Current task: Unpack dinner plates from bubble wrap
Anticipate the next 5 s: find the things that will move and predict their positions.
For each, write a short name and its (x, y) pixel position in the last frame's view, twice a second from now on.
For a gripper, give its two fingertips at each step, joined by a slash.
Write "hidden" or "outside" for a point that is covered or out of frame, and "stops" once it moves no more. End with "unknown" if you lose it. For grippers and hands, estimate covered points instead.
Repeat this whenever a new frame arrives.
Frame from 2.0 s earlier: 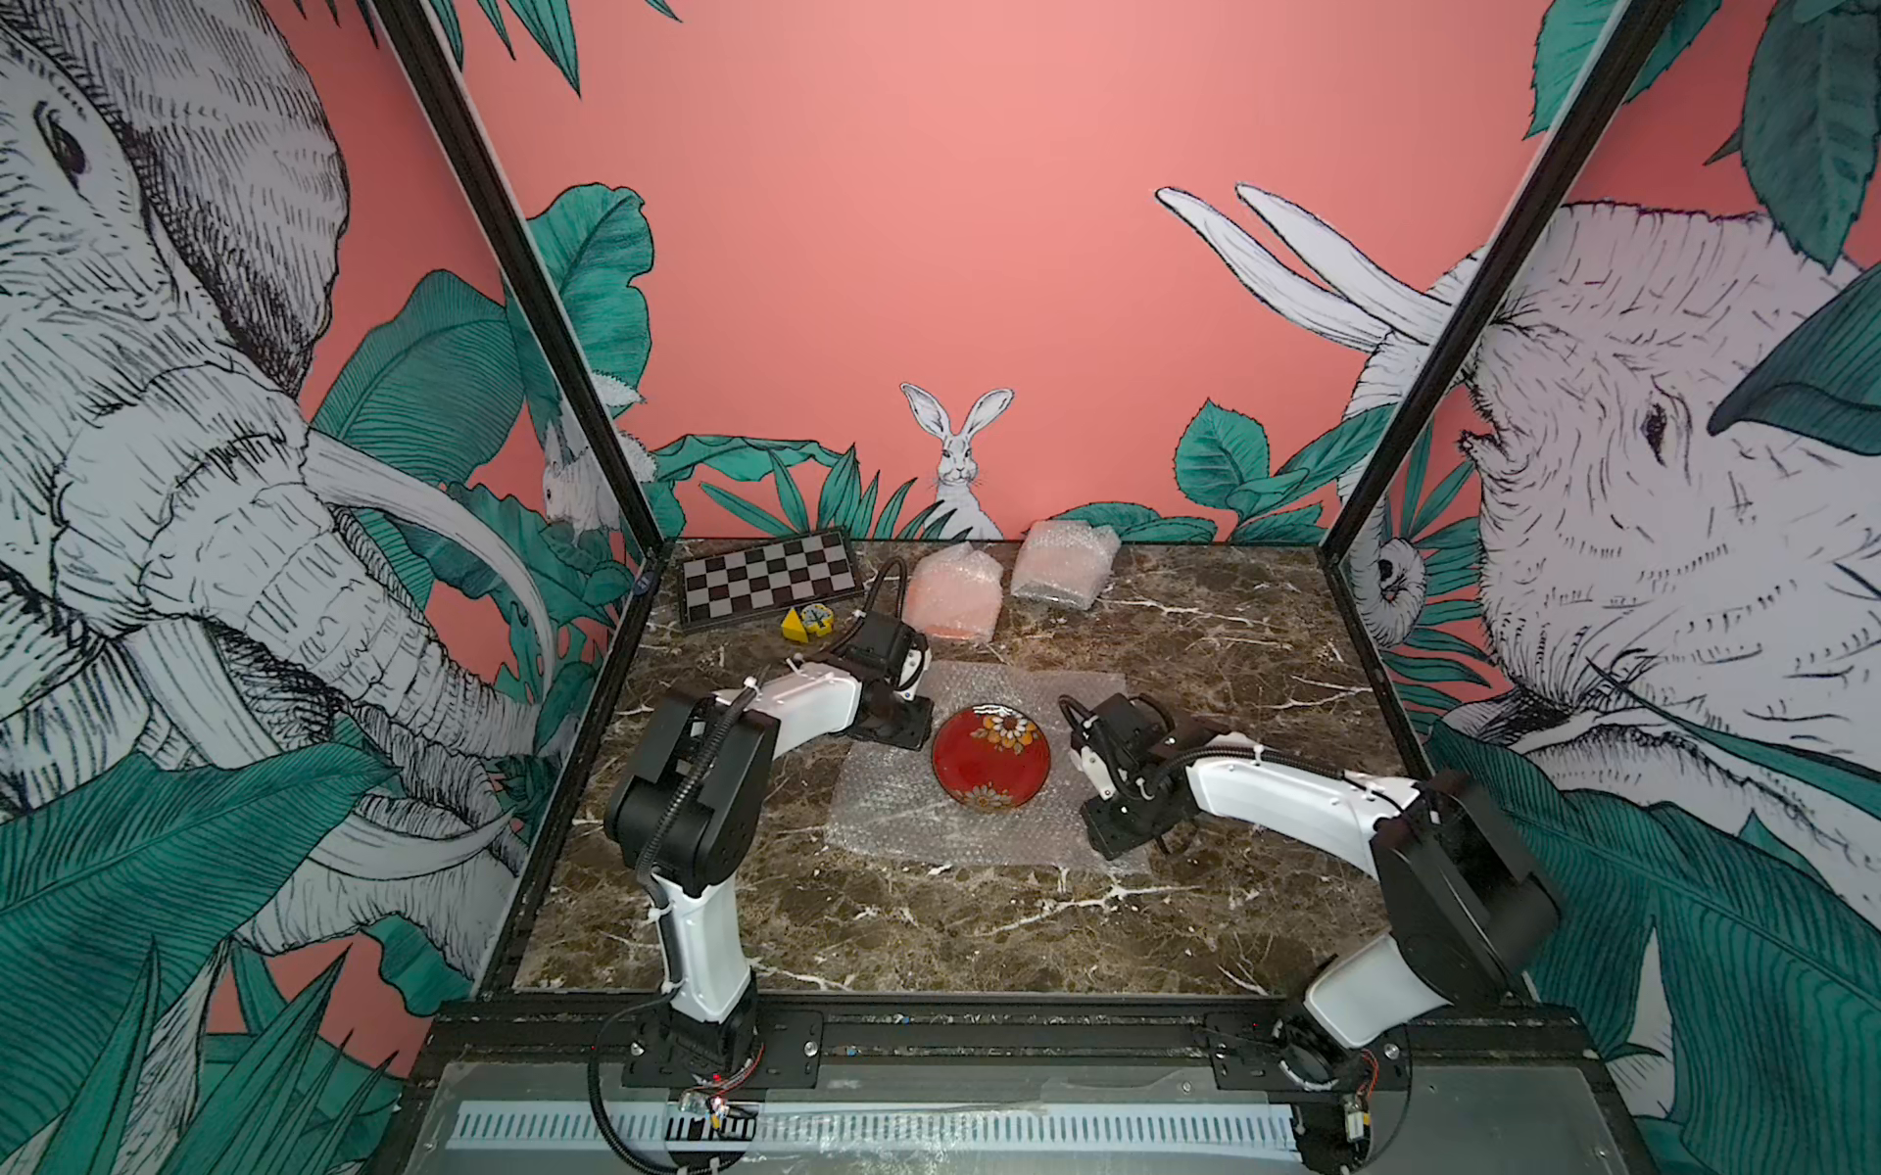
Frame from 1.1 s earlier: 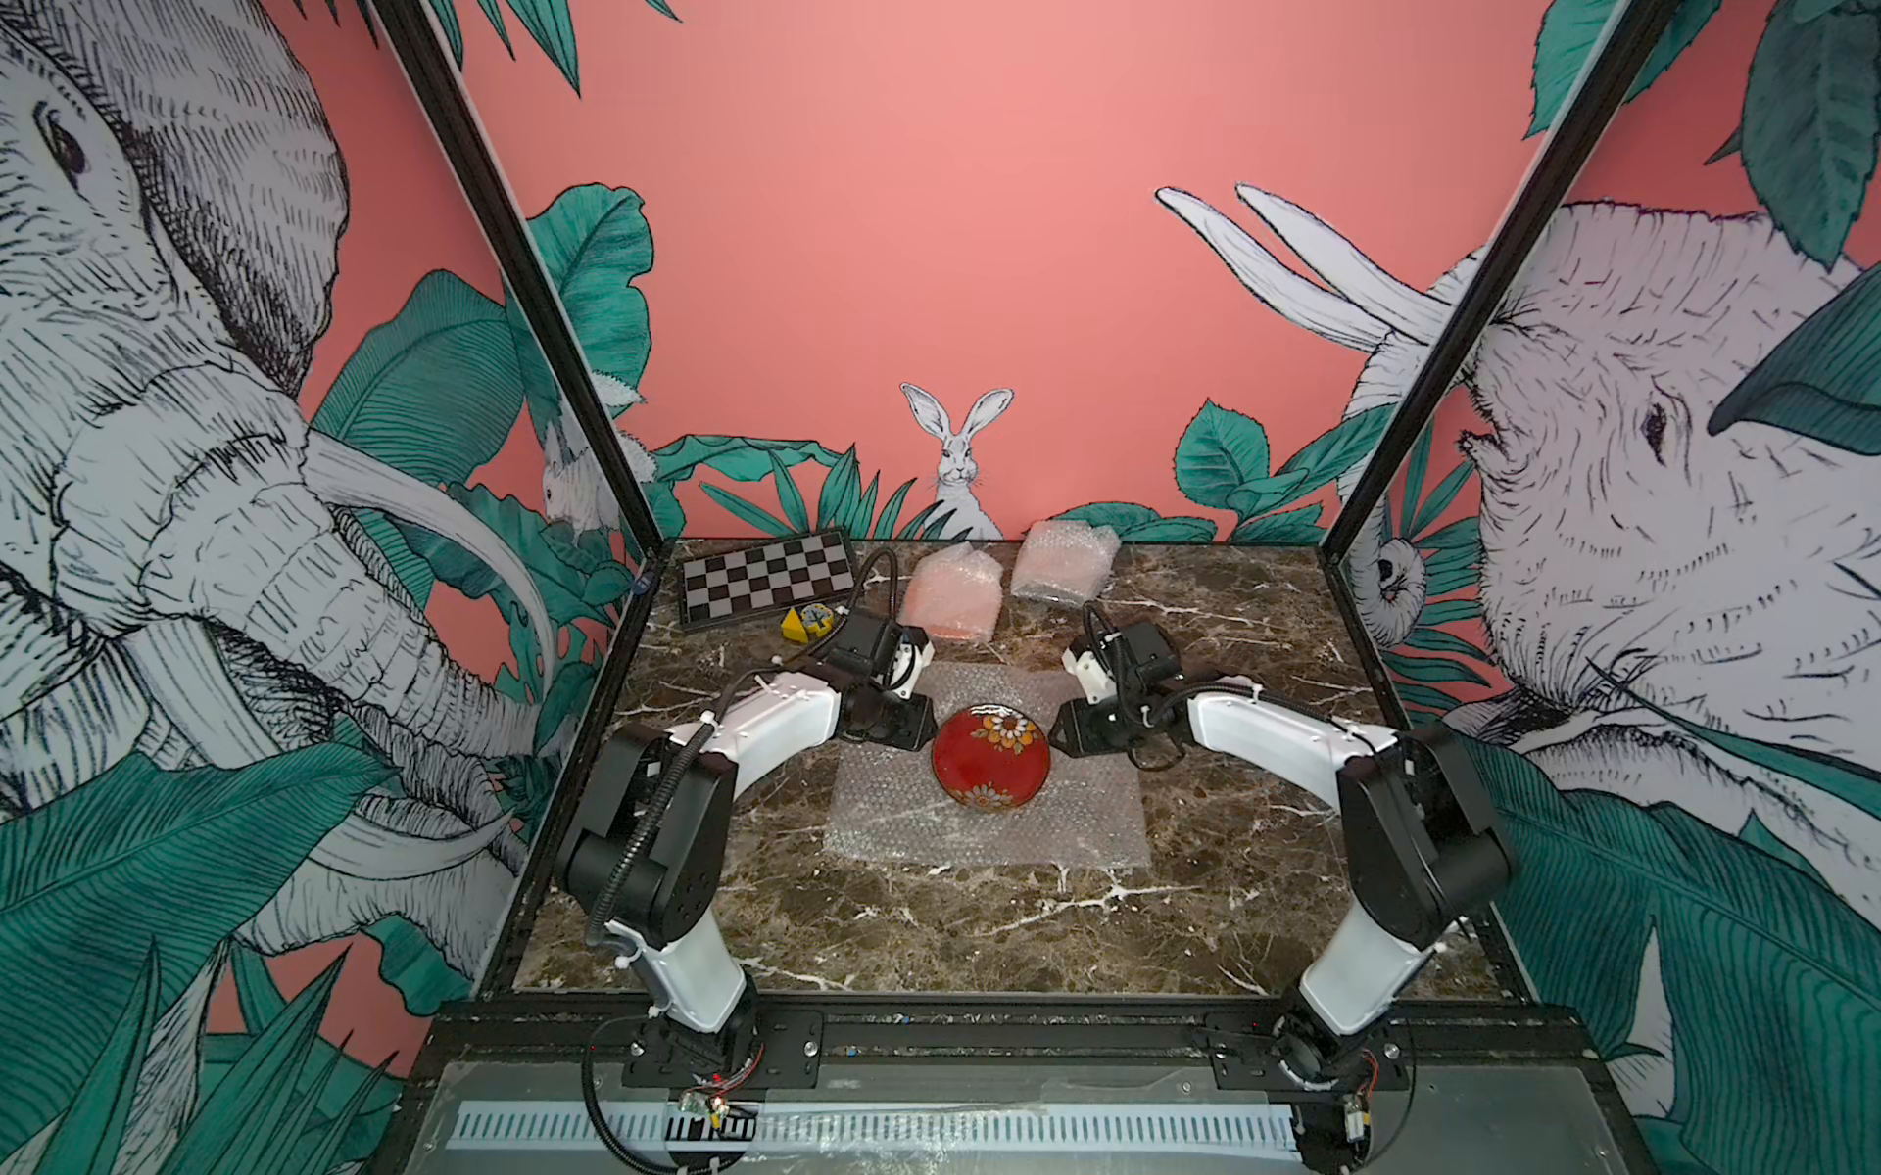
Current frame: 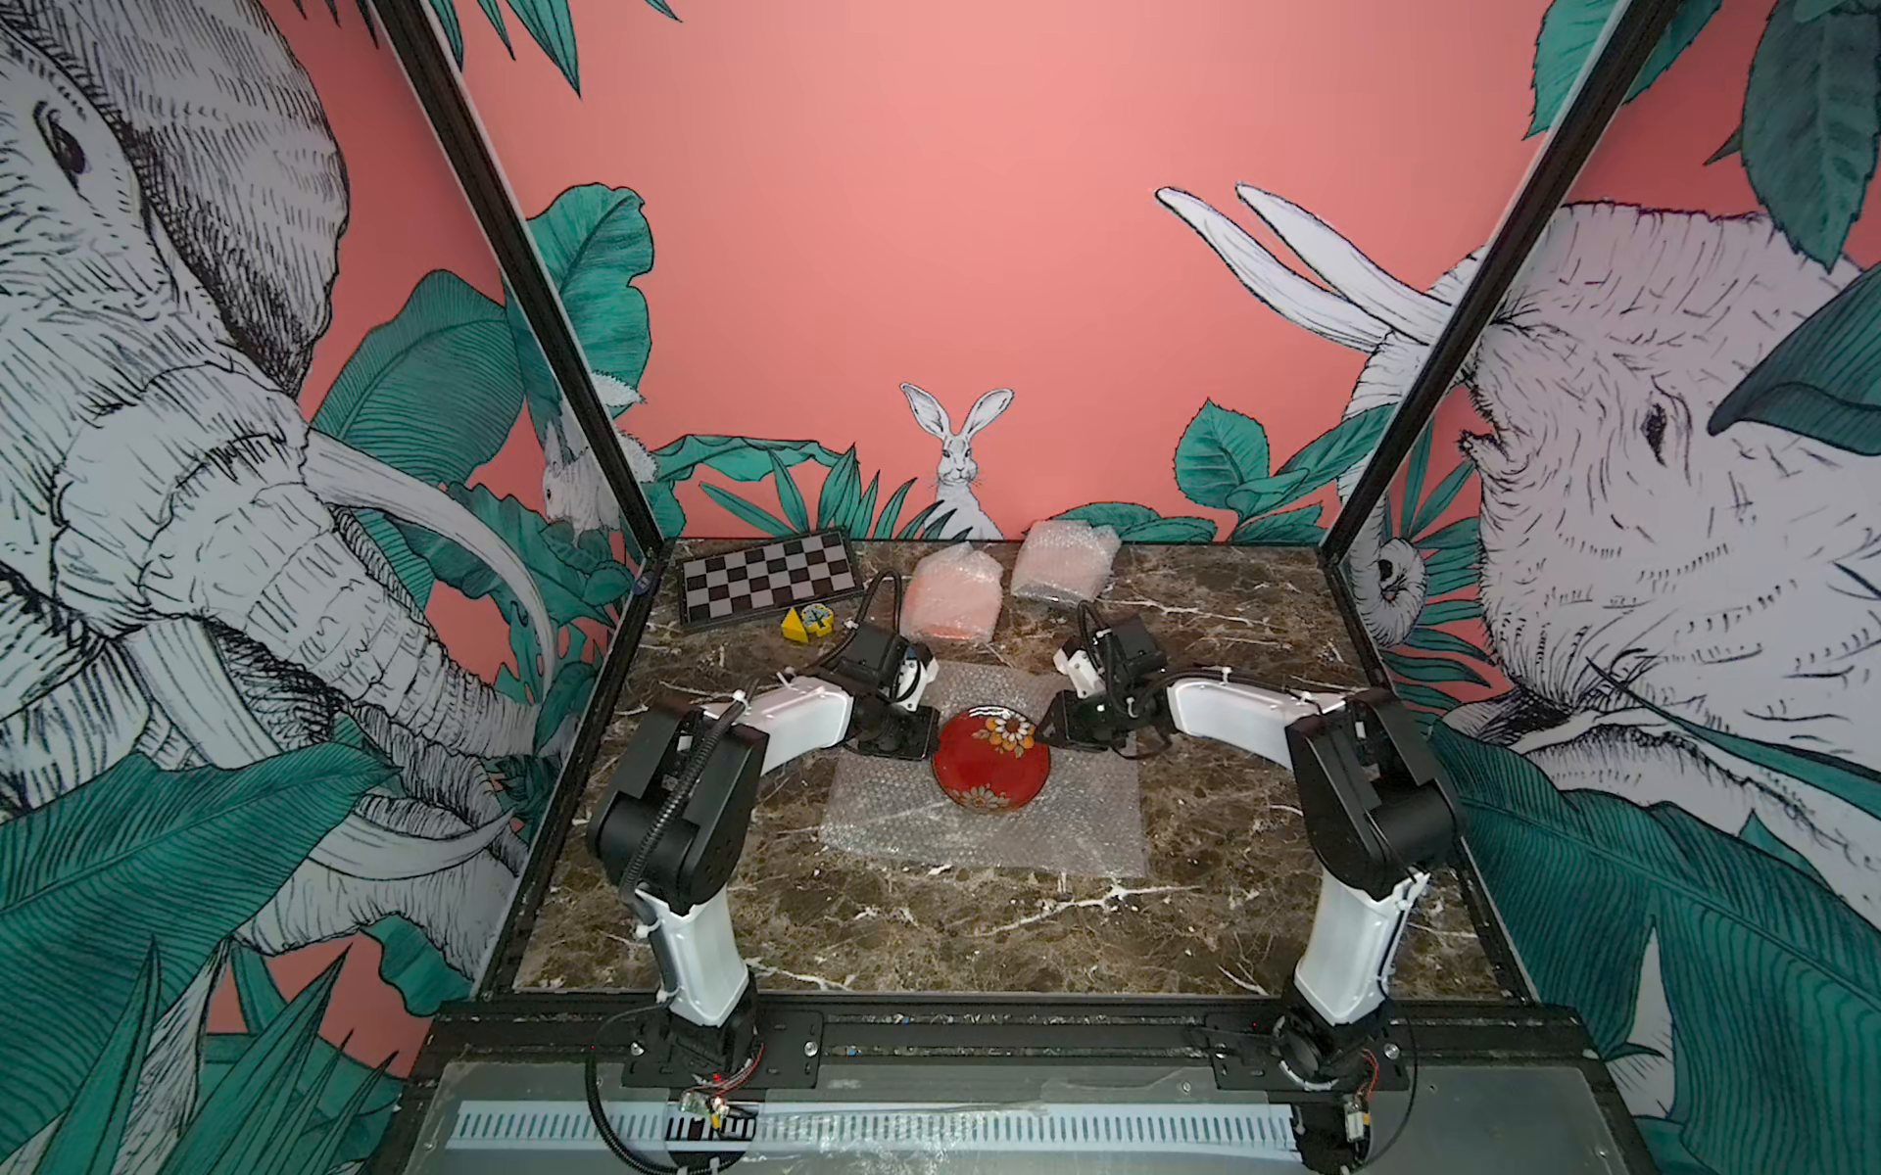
red floral plate: (991, 758) (991, 761) (991, 761) (988, 758) (985, 758) (1003, 752) (1048, 721) (1129, 686) (1216, 667) (1249, 670) (1249, 674)
left gripper: (940, 740)/(932, 758) (940, 740)/(932, 758) (940, 740)/(932, 758) (929, 749)/(920, 767) (917, 761)/(908, 773) (913, 767)/(904, 779) (907, 770)/(898, 782) (902, 773)/(893, 785) stops
right gripper: (1035, 731)/(1049, 746) (1032, 734)/(1046, 746) (1035, 737)/(1046, 746) (1035, 737)/(1046, 746) (1035, 737)/(1046, 746) (1053, 730)/(1062, 739) (1098, 710)/(1107, 718) (1182, 691)/(1191, 699) (1271, 693)/(1280, 702) (1296, 693)/(1305, 702) (1296, 693)/(1305, 706)

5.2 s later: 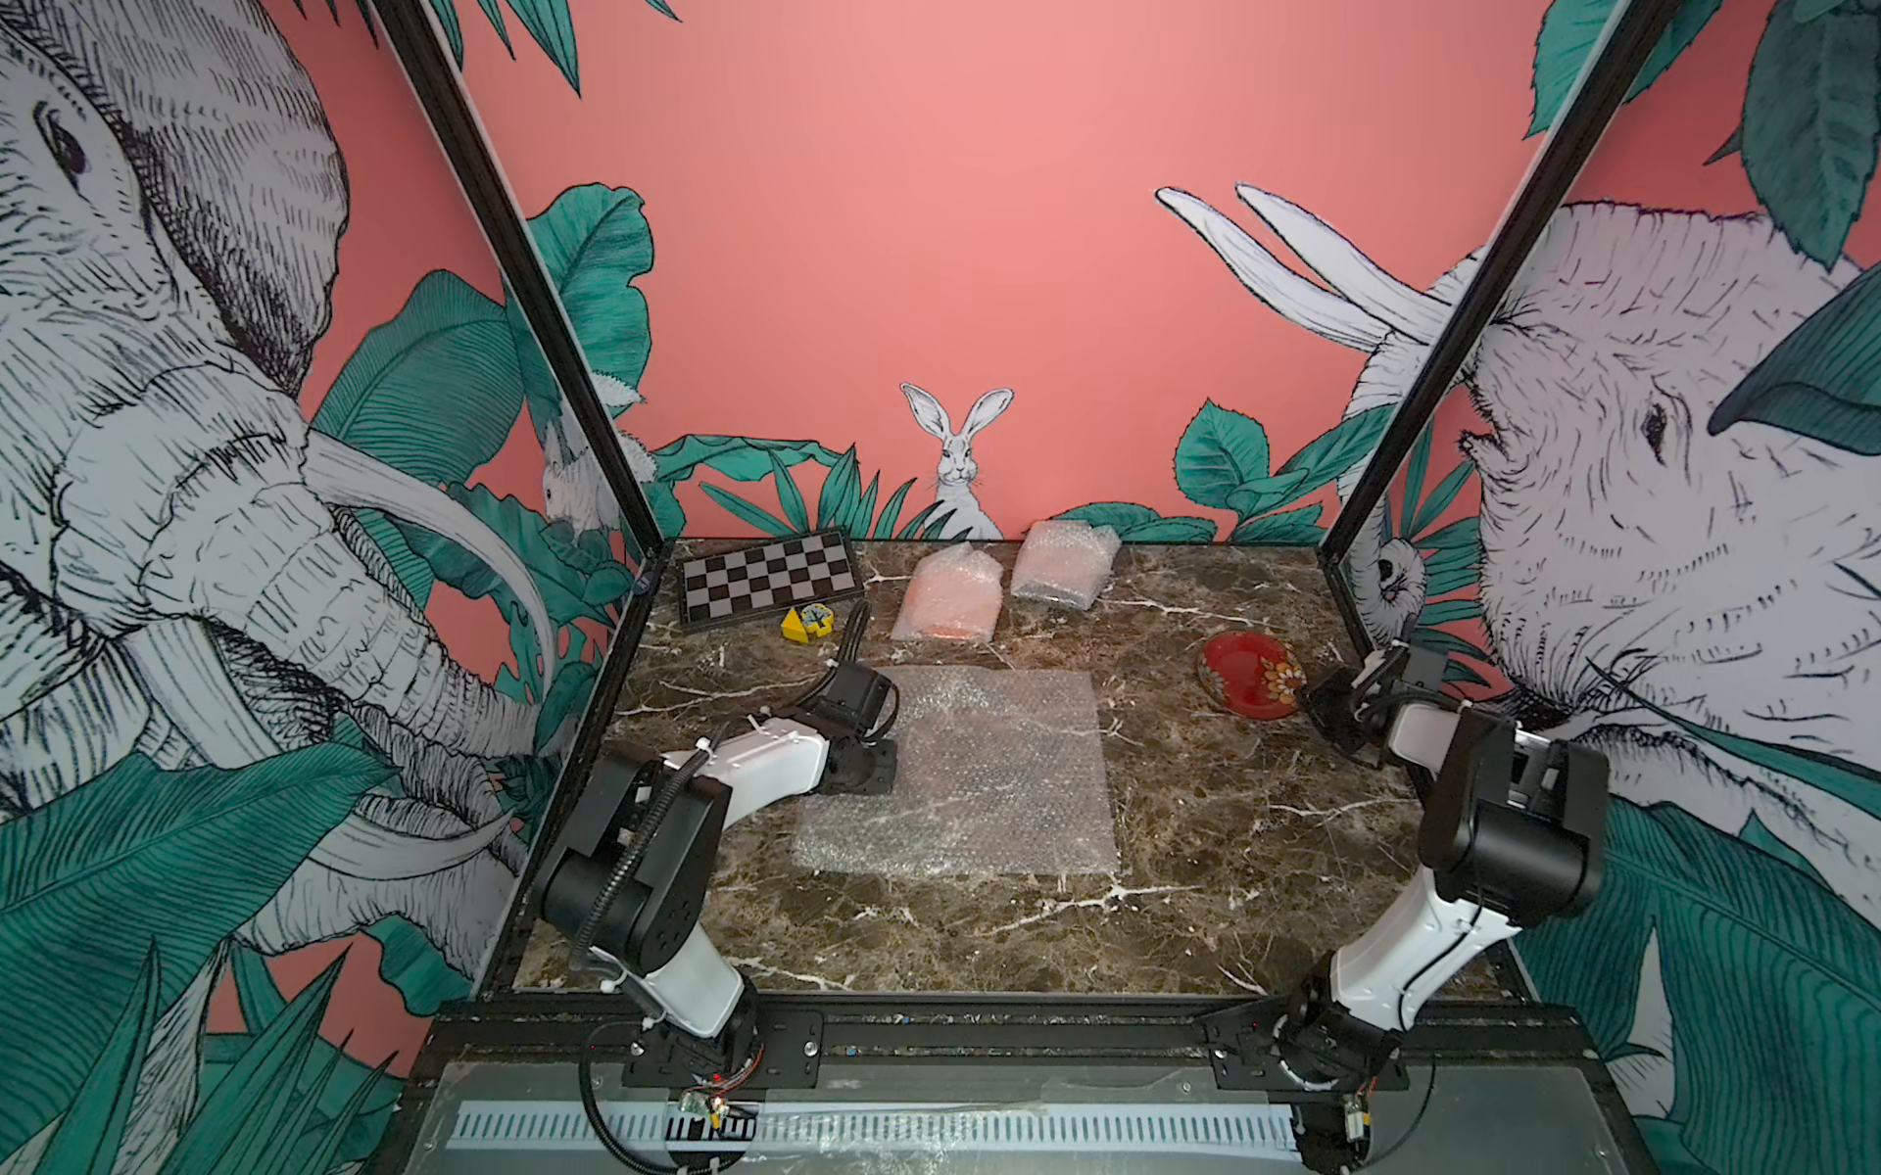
clear bubble wrap sheet: (958, 770) (956, 771) (955, 773) (955, 773) (932, 773) (861, 769) (778, 760) (729, 753) stops
left gripper: (893, 781)/(885, 793) (930, 754)/(920, 767) (1015, 746)/(997, 761) (1118, 763)/(1096, 779) (1103, 778)/(1090, 793) (1028, 790)/(1016, 805) (949, 790)/(938, 805) (902, 787)/(891, 802) (905, 781)/(884, 794) (898, 787)/(871, 795) (889, 795)/(862, 801)
right gripper: (1296, 693)/(1305, 708) (1292, 688)/(1303, 706) (1275, 688)/(1289, 710) (1248, 697)/(1266, 720) (1242, 702)/(1260, 726) (1238, 702)/(1255, 726) (1223, 701)/(1241, 724) (1176, 687)/(1195, 711) (1085, 644)/(1102, 666) (1022, 610)/(1040, 631) (992, 604)/(1010, 623)

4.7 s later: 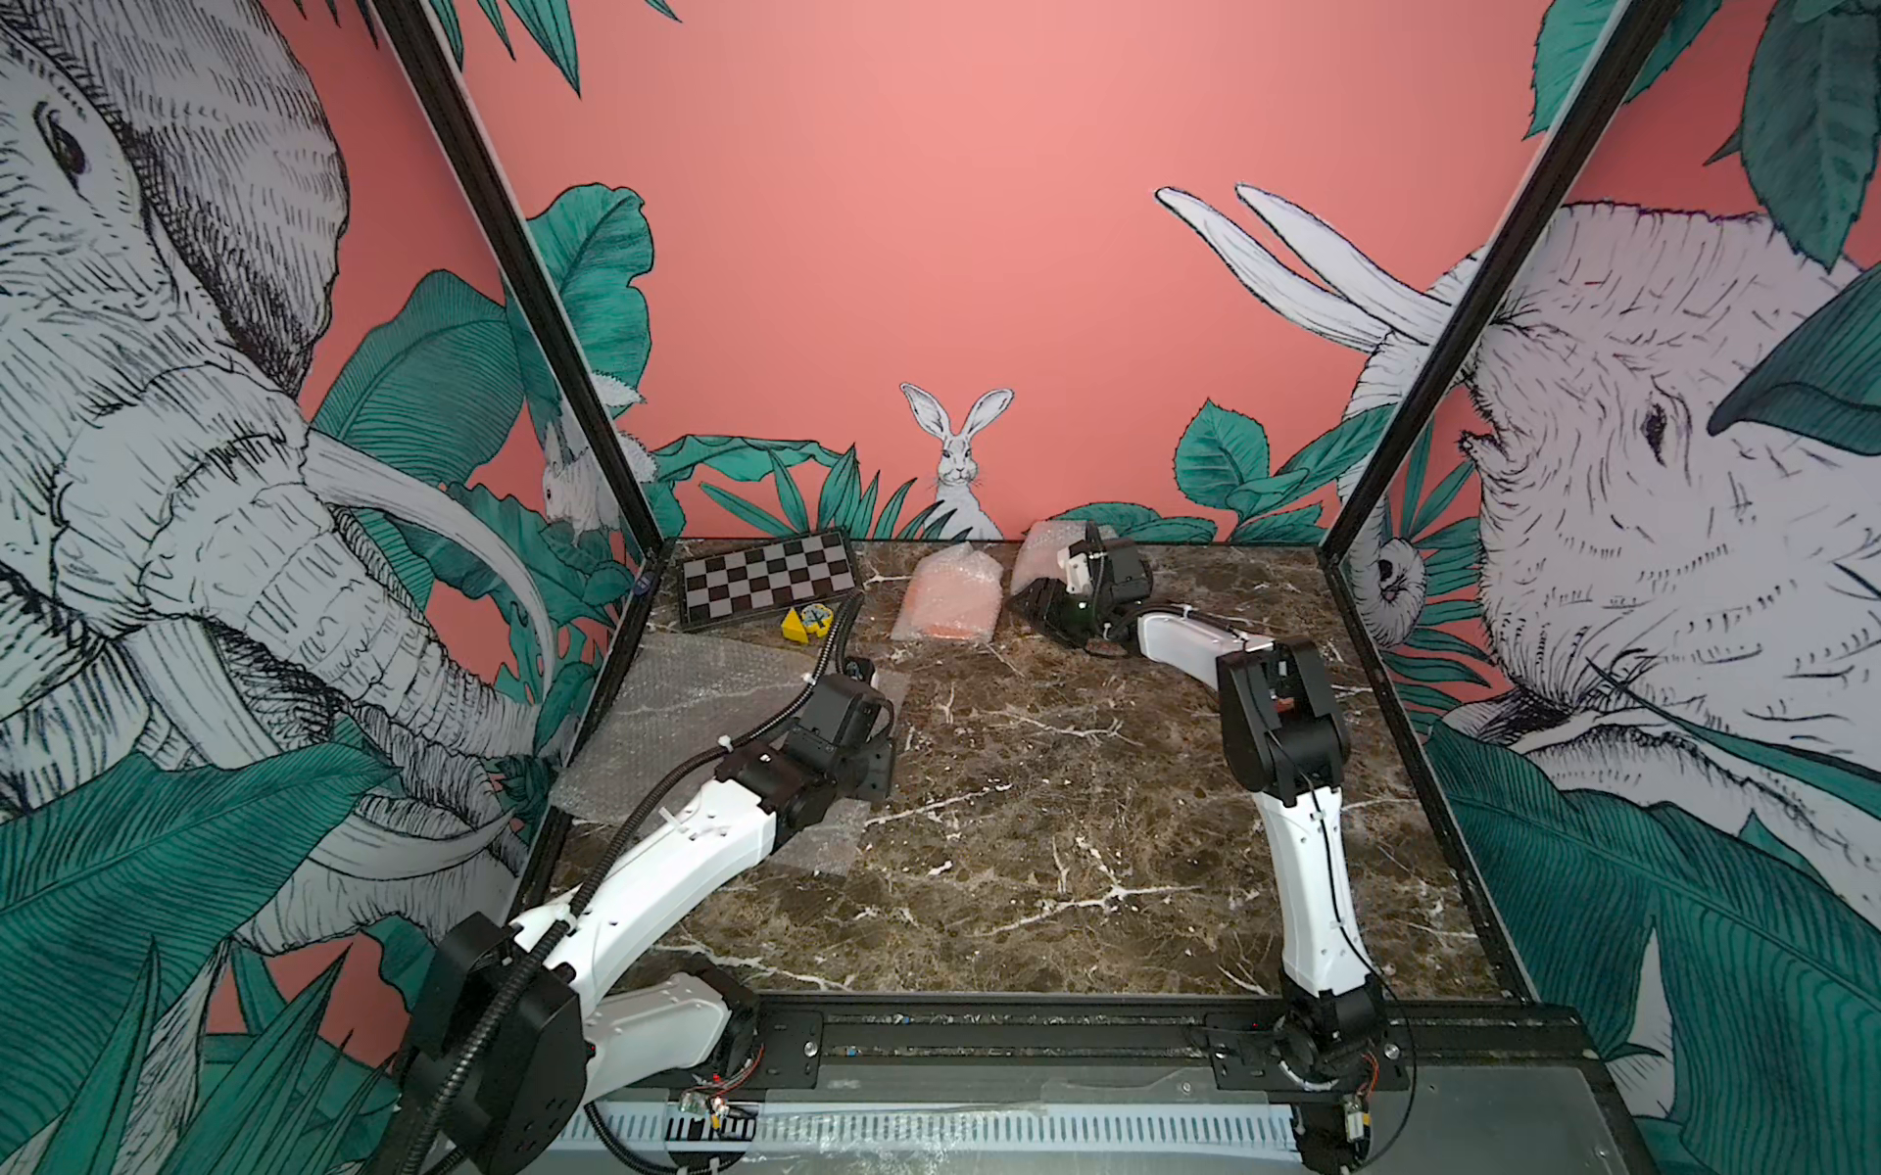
orange plate: (952, 599) (952, 599) (949, 599) (955, 611) (1004, 640) (1014, 695) (1020, 733) stops
clear bubble wrap sheet: (949, 599) (949, 599) (946, 599) (955, 611) (1004, 640) (1014, 695) (1019, 733) stops
left gripper: (890, 793)/(864, 799) (888, 796)/(861, 802) (885, 802)/(858, 808) (885, 805)/(858, 811) (900, 800)/(874, 809) (949, 773)/(925, 799) (999, 753)/(973, 791) (1051, 747)/(1017, 785) (1073, 749)/(1038, 783) stops
right gripper: (1008, 602)/(1026, 623) (982, 605)/(999, 623) (979, 608)/(991, 620) (991, 620)/(999, 629) (1042, 651)/(1051, 660) (1048, 705)/(1057, 715) (1064, 741)/(1075, 755) (1098, 743)/(1115, 765) stops

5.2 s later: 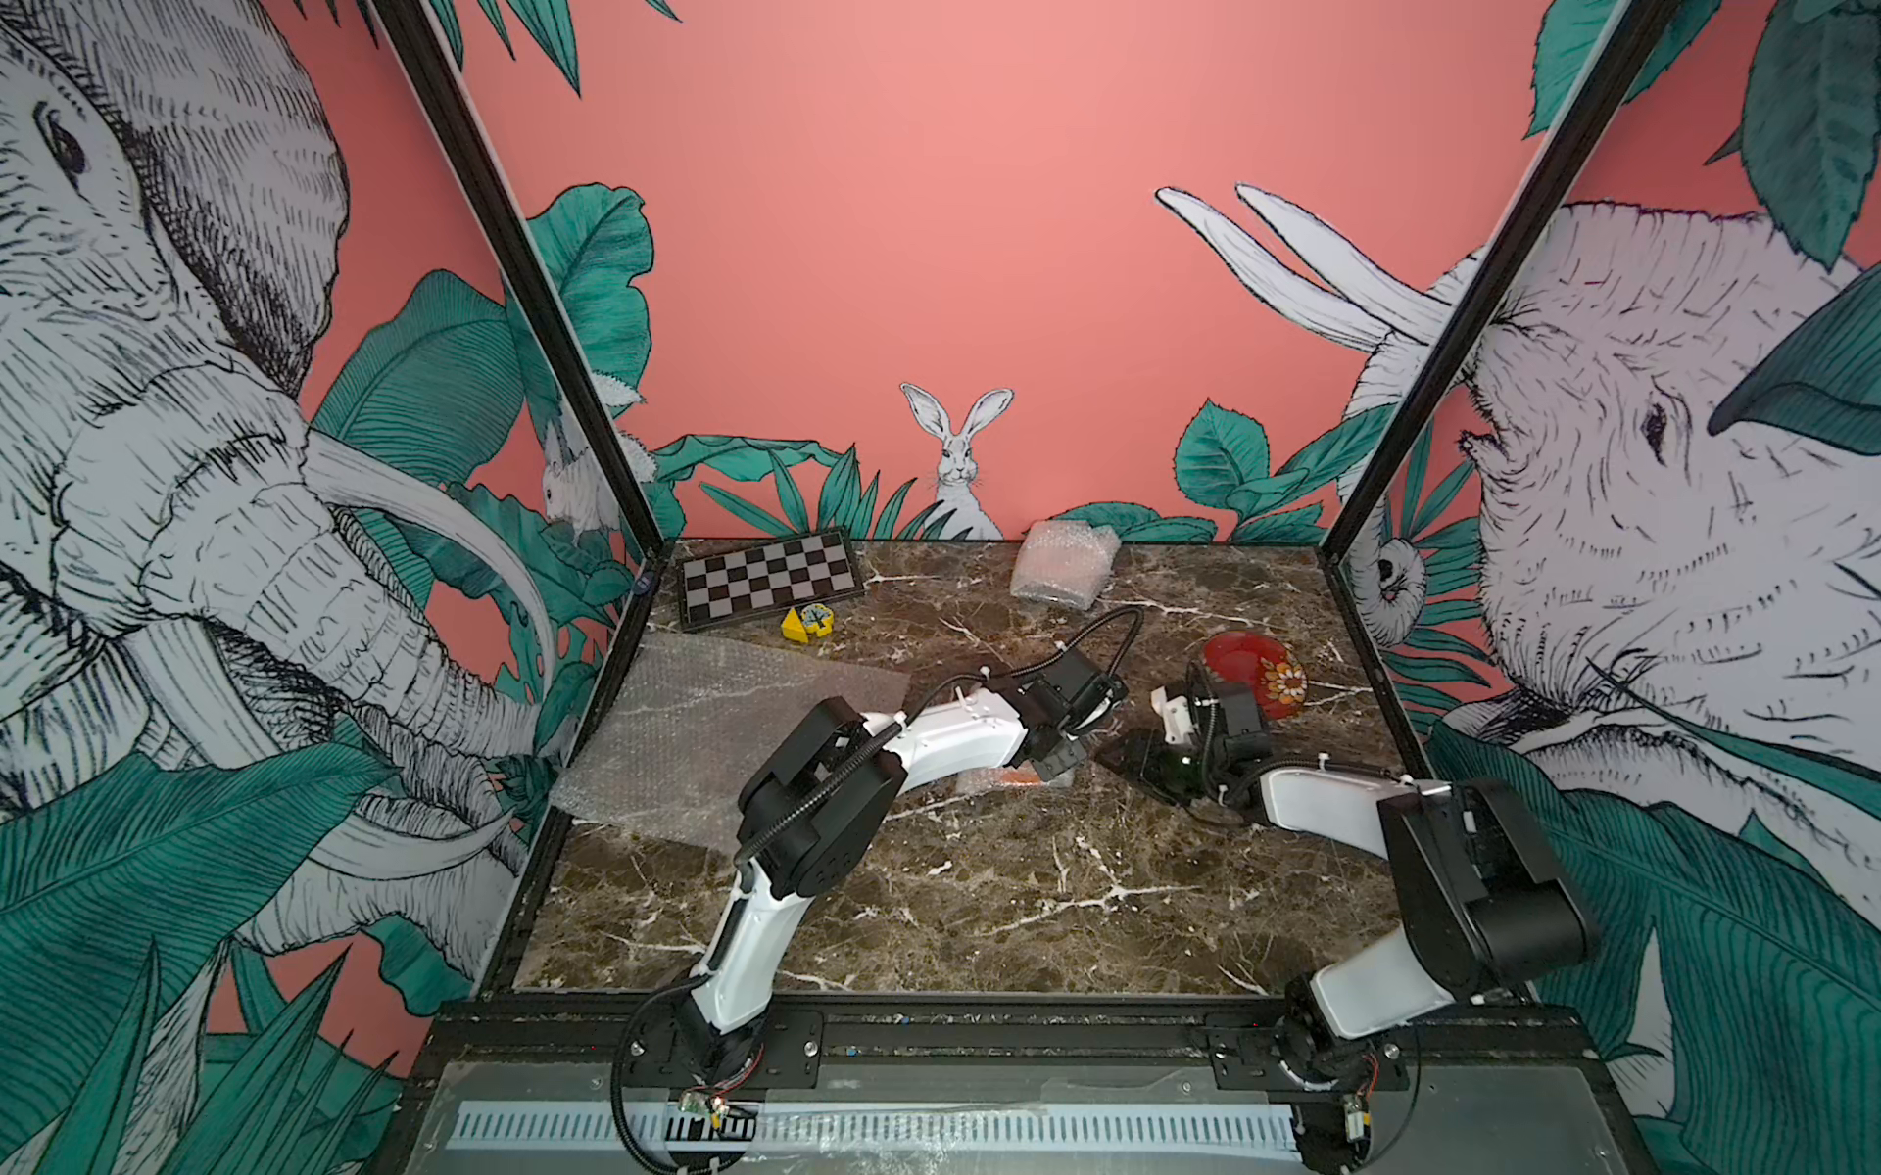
left gripper: (1082, 758)/(1052, 778) (1079, 761)/(1052, 781) (1070, 761)/(1052, 778) (1066, 762)/(1051, 777) (1056, 756)/(1042, 769) (1025, 754)/(1014, 766) (985, 755)/(976, 767) (962, 746)/(952, 760) (955, 735)/(942, 757) (949, 725)/(931, 754) (937, 719)/(919, 755)
right gripper: (1090, 752)/(1108, 770) (1076, 743)/(1087, 761) (1073, 740)/(1085, 755) (1070, 740)/(1082, 755) (1070, 741)/(1082, 755) (1074, 742)/(1086, 754) (1077, 727)/(1092, 743) (1067, 704)/(1088, 727) (1057, 713)/(1077, 734) (1048, 722)/(1066, 741) (1039, 728)/(1057, 746)

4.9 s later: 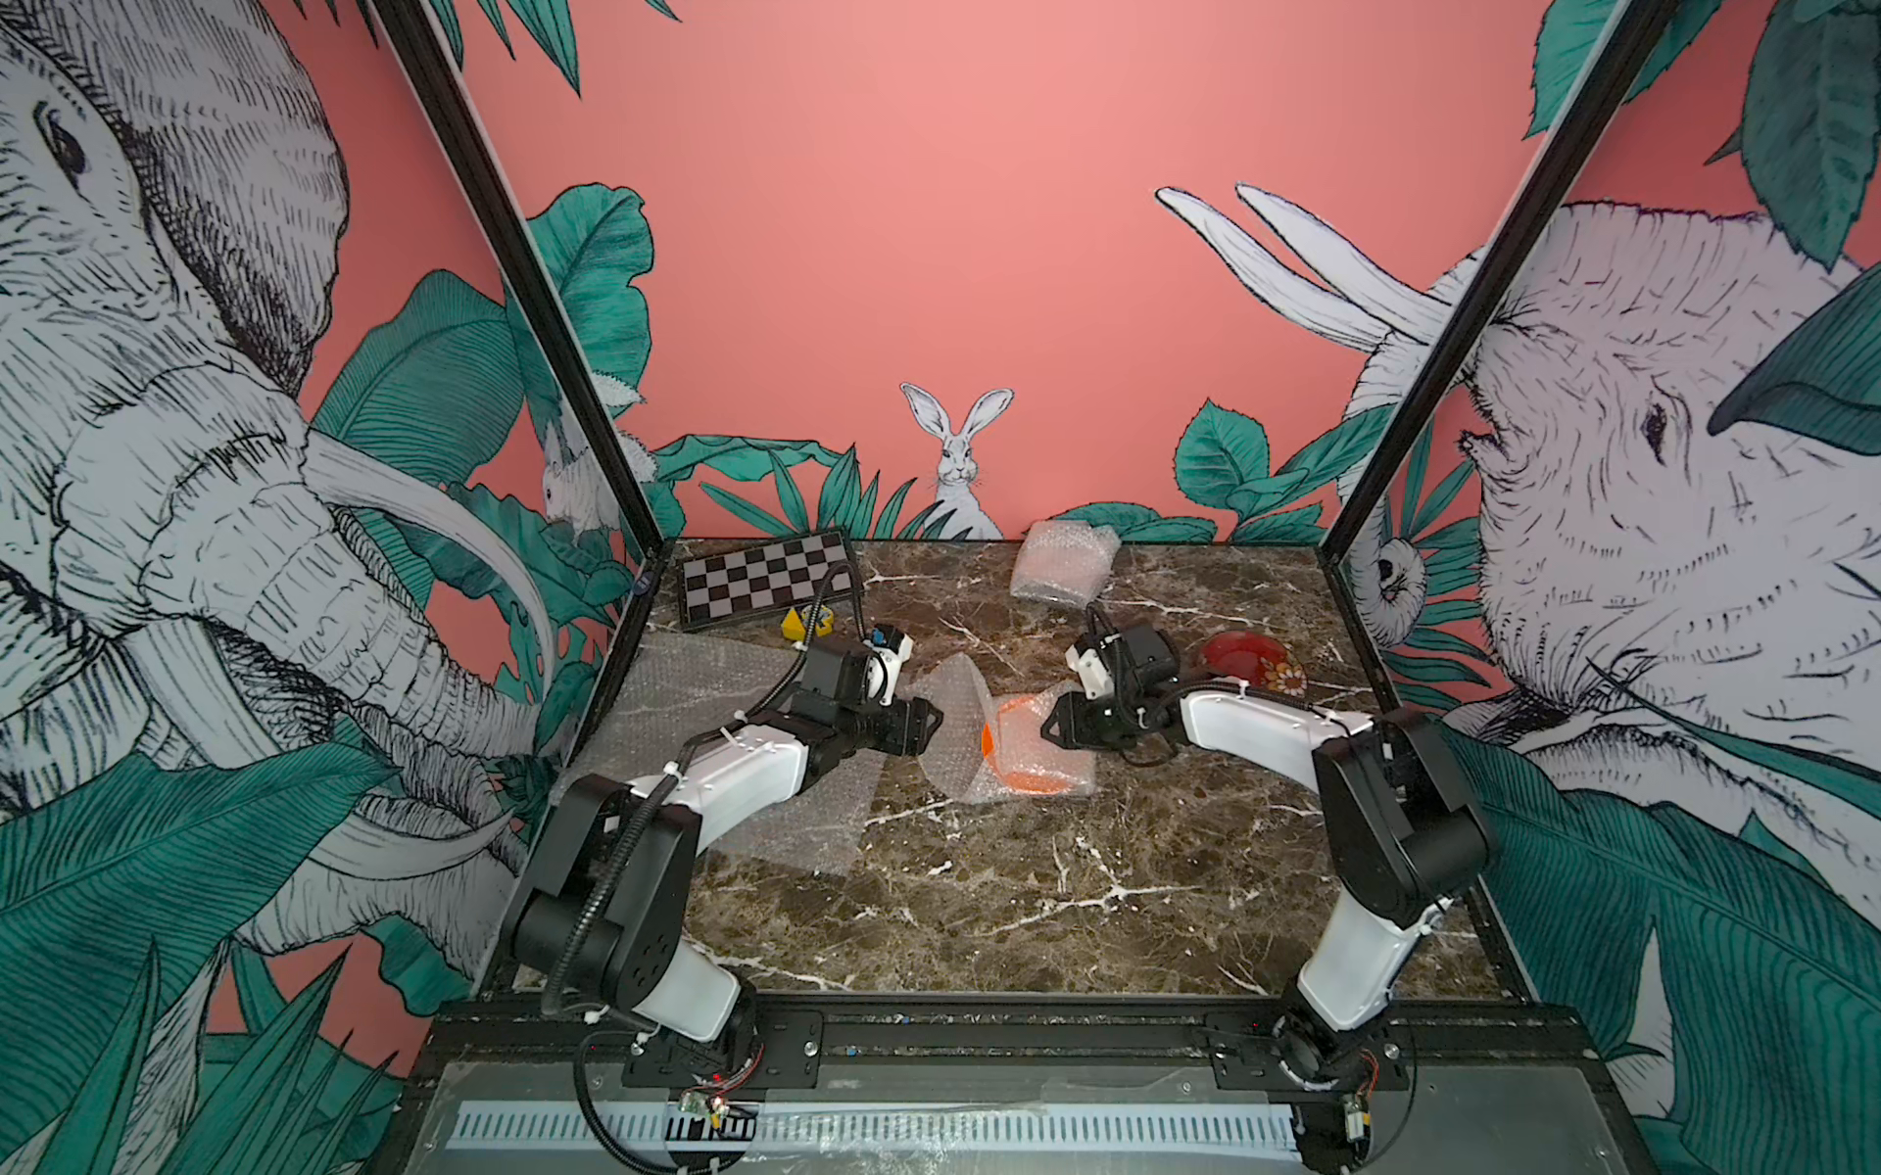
left gripper: (944, 717)/(923, 752) (920, 726)/(908, 765) (902, 737)/(896, 778) (895, 752)/(889, 793) (893, 755)/(888, 796) stops
right gripper: (1040, 728)/(1058, 746) (1037, 727)/(1054, 744) (1025, 723)/(1046, 742) (1001, 718)/(1029, 738) (987, 723)/(1016, 741) (982, 731)/(1008, 746) (991, 731)/(1008, 746) (1032, 723)/(1046, 737) (1079, 717)/(1090, 731) (1123, 723)/(1134, 738) (1149, 739)/(1158, 754)

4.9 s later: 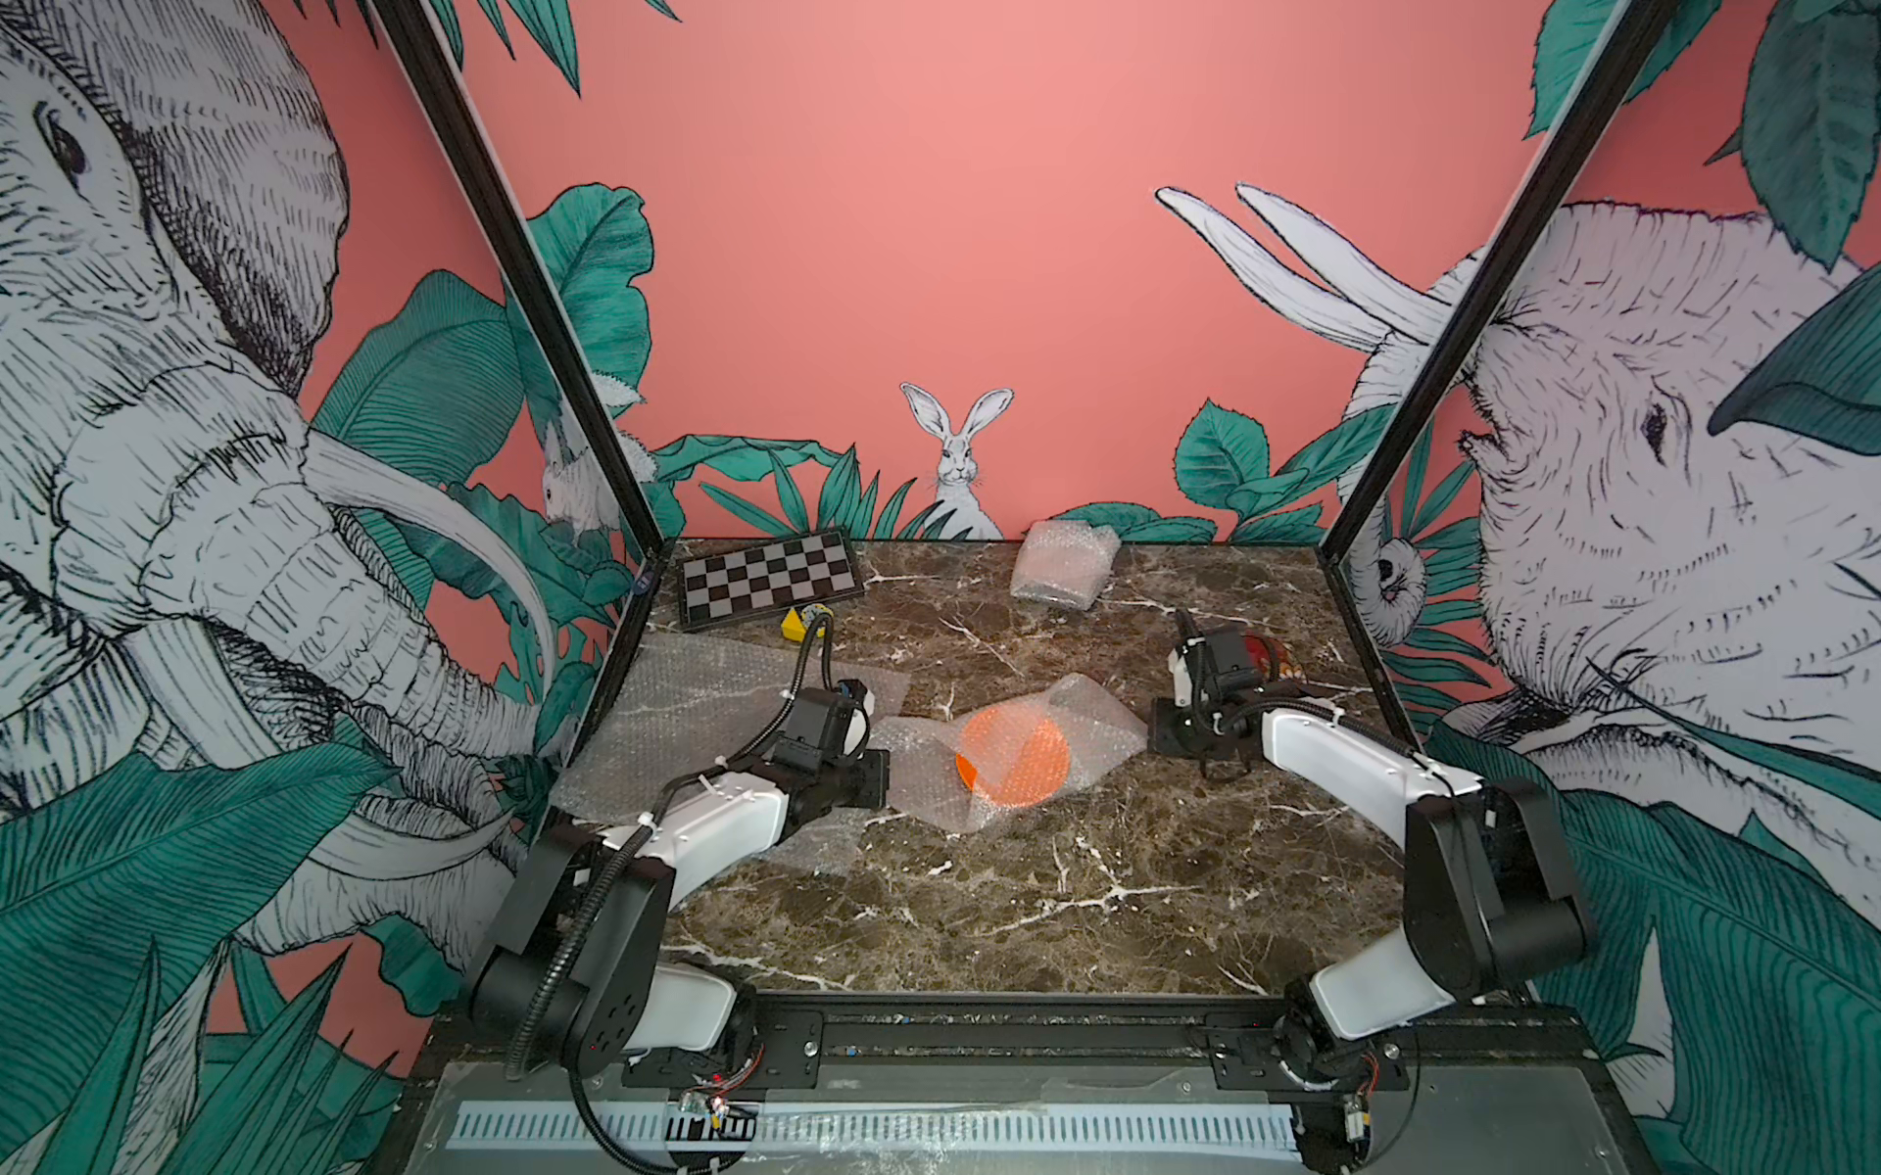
left gripper: (890, 764)/(885, 808) (888, 767)/(879, 811) (876, 746)/(867, 787) (879, 708)/(864, 755) (940, 754)/(889, 787) (969, 792)/(917, 810) (992, 811)/(958, 818) (994, 799)/(975, 807) (998, 781)/(981, 790) (997, 753)/(982, 767) (996, 732)/(982, 748)
right gripper: (1146, 737)/(1155, 752) (1161, 746)/(1170, 761) (1181, 740)/(1199, 761) (1173, 714)/(1181, 740) (1119, 728)/(1142, 755) (1108, 738)/(1134, 763) (1108, 740)/(1134, 764) (1108, 740)/(1134, 764) (1121, 738)/(1139, 764) (1128, 722)/(1148, 751) (1101, 739)/(1121, 765)

